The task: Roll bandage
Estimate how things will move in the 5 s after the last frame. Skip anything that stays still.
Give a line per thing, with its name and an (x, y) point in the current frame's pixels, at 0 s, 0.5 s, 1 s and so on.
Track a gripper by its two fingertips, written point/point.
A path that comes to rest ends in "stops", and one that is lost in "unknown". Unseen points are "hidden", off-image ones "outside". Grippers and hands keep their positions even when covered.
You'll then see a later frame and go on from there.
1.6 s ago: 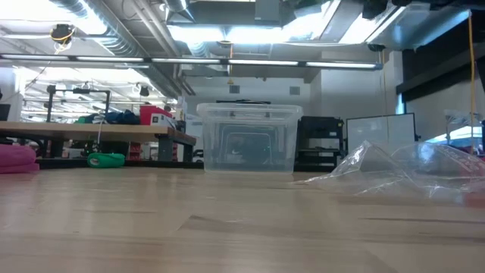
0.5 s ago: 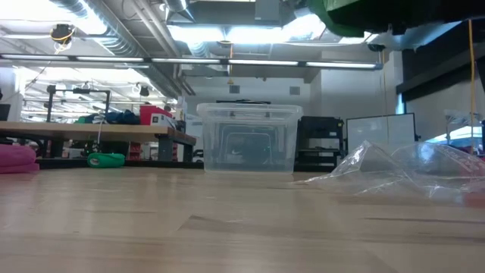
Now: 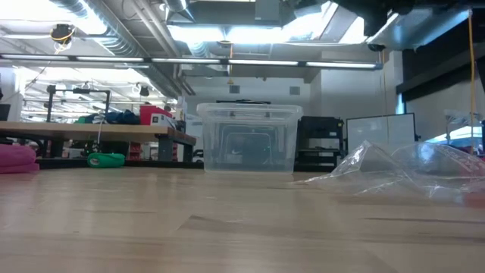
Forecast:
robot's right gripper: outside outside outside outside outside/(364, 6) outside outside outside outside outside outside

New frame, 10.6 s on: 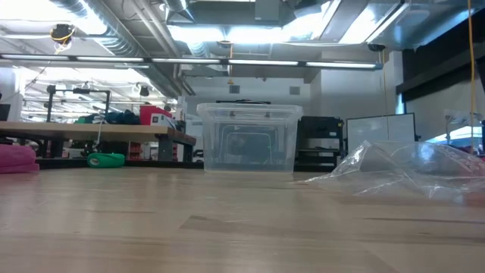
green rolled bandage: hidden hidden (375, 43) (375, 42) (377, 52) (393, 110) (392, 165) (392, 169) stops
clear plastic zip bag: (405, 173) (405, 173) (405, 173) (405, 173) (405, 173) (405, 173) (405, 173) (405, 173) (404, 171) (400, 167) (399, 159)
robot's left gripper: outside outside (333, 21)/(336, 18) (335, 16)/(337, 14) (316, 14)/(323, 5) (272, 91)/(282, 84) (291, 144)/(303, 141) (291, 145)/(302, 142) (292, 143)/(303, 141) (296, 142)/(308, 138) (297, 185)/(310, 179)
robot's right gripper: outside outside outside/(401, 48) (370, 28)/(352, 52) (370, 52)/(359, 62) (386, 113)/(382, 110) (396, 163)/(393, 160) (408, 136)/(400, 138) (393, 140)/(377, 151) (400, 174)/(369, 169) (397, 195)/(366, 183)

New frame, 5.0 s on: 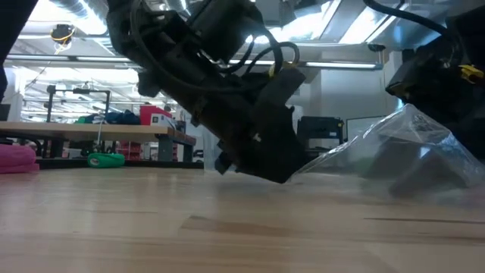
clear plastic zip bag: (399, 159) (409, 153) (414, 156) (415, 156) (415, 155) (414, 157) (410, 158) (405, 158) (402, 157) (376, 153) (344, 148)
robot's left gripper: (297, 185)/(310, 179) (334, 168)/(345, 149) (327, 173)/(333, 165) (333, 166)/(333, 166) (334, 151)/(334, 150) (333, 153)/(333, 152) (333, 153)/(333, 152) (328, 186)/(329, 185) (326, 191)/(327, 190) (321, 82)/(321, 81) (317, 81)/(325, 62)
robot's right gripper: (397, 195)/(366, 183) (392, 193)/(364, 181) (389, 189)/(362, 178) (397, 131)/(368, 136) (471, 121)/(437, 149) (448, 163)/(441, 185) outside/(477, 166) (480, 177)/(471, 199) (414, 172)/(411, 177) (377, 144)/(376, 144) (338, 102)/(337, 102)

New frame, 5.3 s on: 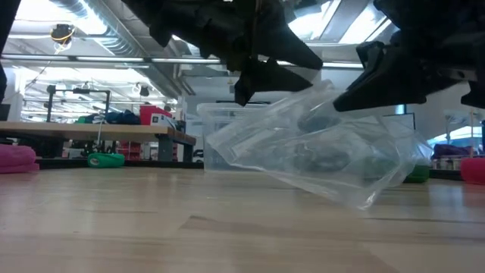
clear plastic zip bag: (324, 146) (323, 145) (322, 145) (342, 104) (346, 106) (336, 133) (338, 132) (362, 133) (373, 139) (381, 144) (382, 141)
robot's left gripper: (309, 88)/(317, 69) (314, 89)/(322, 71) (319, 89)/(324, 80) (321, 85)/(322, 83) (327, 70)/(328, 68) (331, 60)/(332, 57) (332, 58)/(333, 55) (330, 63)/(331, 59) (325, 74)/(326, 70) stops
robot's right gripper: (338, 102)/(337, 102) (337, 100)/(336, 100) (337, 100)/(336, 100) (339, 82)/(338, 82) (393, 52)/(379, 64) (349, 54)/(344, 64) (340, 51)/(339, 56) (330, 56)/(330, 56) (330, 52)/(330, 52) (354, 52)/(344, 67) (339, 63)/(334, 72)

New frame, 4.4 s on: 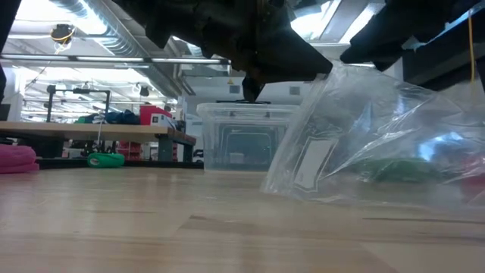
clear plastic zip bag: (381, 144) (381, 144) (385, 127) (389, 109) (387, 93) (380, 86) (366, 111) (356, 115) (356, 114) (356, 99) (358, 82)
robot's left gripper: (325, 73)/(326, 70) (325, 72)/(327, 69) (326, 70)/(327, 67) (321, 78)/(323, 75) (315, 87)/(316, 84) (308, 96)/(310, 93) (279, 87)/(282, 76) (302, 81)/(307, 70) (306, 73)/(312, 62) (310, 88)/(316, 79) (323, 85)/(325, 82)
robot's right gripper: (353, 40)/(345, 55) (341, 61)/(334, 73) (330, 70)/(330, 70) (325, 39)/(325, 39) (331, 21)/(331, 21) (337, 19)/(337, 19) (350, 40)/(350, 40) (346, 40)/(346, 40) (345, 38)/(345, 38) (340, 25)/(340, 25) (335, 26)/(334, 26)

